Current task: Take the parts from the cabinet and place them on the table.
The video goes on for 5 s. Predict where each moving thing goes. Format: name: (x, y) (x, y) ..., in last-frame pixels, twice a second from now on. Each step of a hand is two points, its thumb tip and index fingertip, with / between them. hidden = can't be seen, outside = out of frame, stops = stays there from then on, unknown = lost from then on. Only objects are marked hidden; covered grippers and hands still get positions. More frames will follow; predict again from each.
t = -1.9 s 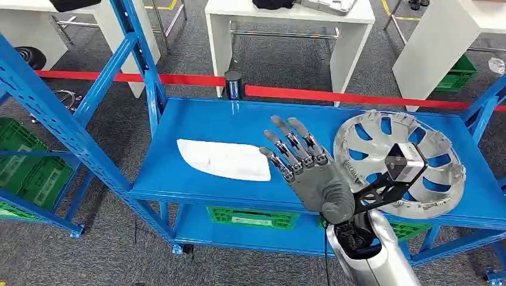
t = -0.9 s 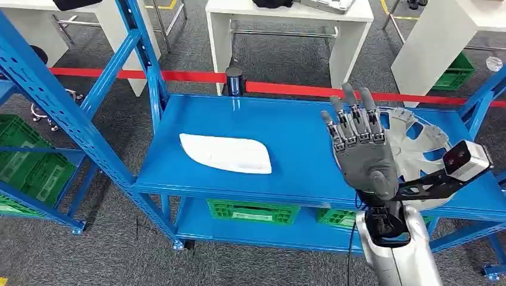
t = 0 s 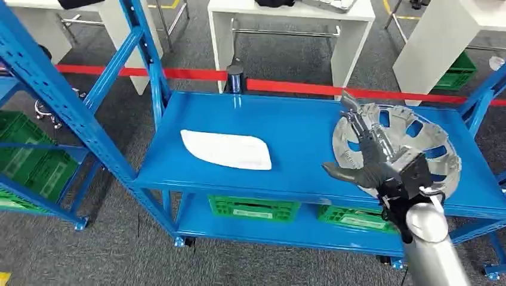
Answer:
silver wheel hubcap: (396, 155) (389, 151) (390, 151) (392, 151) (390, 150) (389, 149) (391, 149) (386, 147) (387, 146) (391, 145) (394, 143)
right robot hand: (324, 165)/(344, 93) (324, 176)/(334, 108) (326, 179)/(331, 115) (332, 177)/(335, 117) (342, 176)/(344, 120) (350, 175)/(351, 123) (354, 176)/(352, 127) (352, 182)/(348, 134) (351, 192)/(347, 145) (352, 194)/(350, 148) (355, 189)/(352, 146)

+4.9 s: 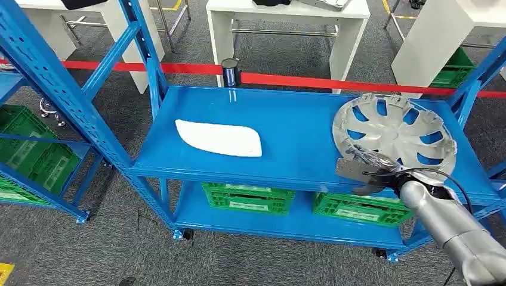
right robot hand: (354, 191)/(353, 146) (356, 182)/(352, 147) (363, 175)/(359, 149) (366, 176)/(363, 149) (364, 177)/(361, 146) (362, 181)/(361, 144) (361, 184)/(361, 142) (364, 181)/(362, 138) (374, 168)/(365, 128) (380, 160)/(366, 123) (379, 162)/(363, 128)

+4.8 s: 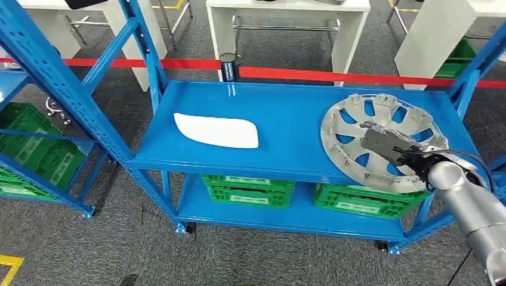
silver wheel hubcap: (384, 143) (389, 145) (383, 140) (382, 134) (384, 128) (383, 127) (384, 128) (382, 127) (383, 127) (379, 125) (378, 125)
right robot hand: (381, 159)/(364, 123) (377, 167)/(362, 136) (374, 173)/(360, 146) (369, 175)/(362, 148) (361, 178)/(368, 146) (365, 187)/(368, 145) (369, 190)/(369, 145) (368, 191)/(370, 145) (369, 188)/(372, 141) (367, 182)/(373, 133) (367, 180)/(373, 131)

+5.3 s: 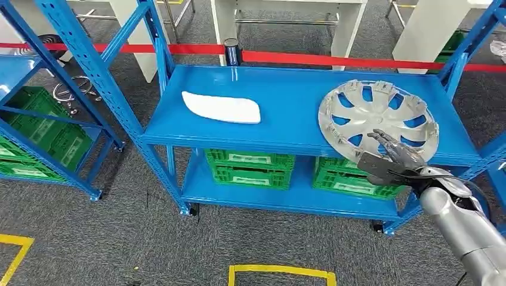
silver wheel hubcap: (378, 125) (385, 128) (378, 126) (383, 128) (389, 133) (398, 142) (405, 129) (402, 70) (369, 76) (336, 83) (280, 134)
right robot hand: (368, 179)/(374, 130) (370, 179)/(375, 130) (370, 183)/(373, 136) (376, 179)/(372, 146) (380, 176)/(374, 150) (384, 175)/(378, 153) (392, 156)/(383, 132) (413, 93)/(400, 80) (403, 109)/(391, 97) (393, 126)/(381, 114) (362, 166)/(355, 147)

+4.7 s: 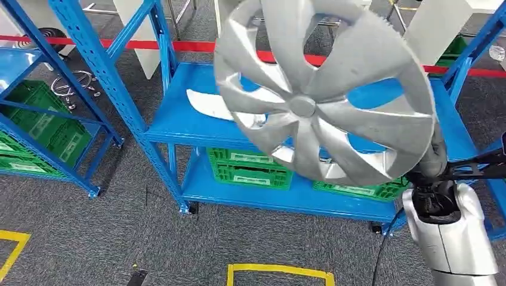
silver wheel hubcap: (325, 85) (263, 152) (237, 179) (219, 193) (218, 197) (218, 202) (217, 208) (218, 209) (218, 211) (220, 220) (223, 223)
right robot hand: (390, 131)/(378, 119) (352, 182)/(346, 160) (338, 214)/(334, 197) (326, 227)/(320, 208) (325, 231)/(319, 212) (324, 235)/(319, 217) (325, 240)/(320, 222) (327, 243)/(321, 224) (328, 244)/(322, 226) (327, 253)/(321, 234) (333, 257)/(328, 238)

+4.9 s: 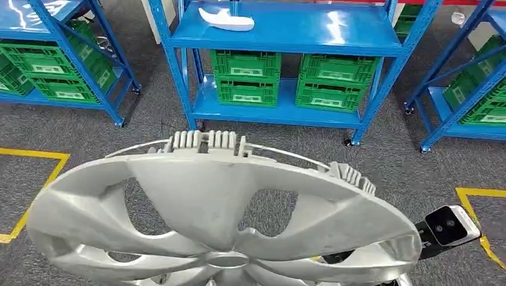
silver wheel hubcap: (223, 223) (224, 222) (226, 220) (226, 221) (223, 223) (220, 225) (218, 228) (215, 232) (211, 238) (205, 245) (200, 253)
right robot hand: (333, 258)/(327, 239) (336, 256)/(330, 237) (339, 255)/(333, 236) (340, 255)/(335, 236) (339, 257)/(333, 238) (338, 259)/(332, 240) (336, 261)/(331, 242) (335, 263)/(330, 244) (333, 268)/(328, 249) (333, 273)/(327, 254) (332, 278)/(327, 260)

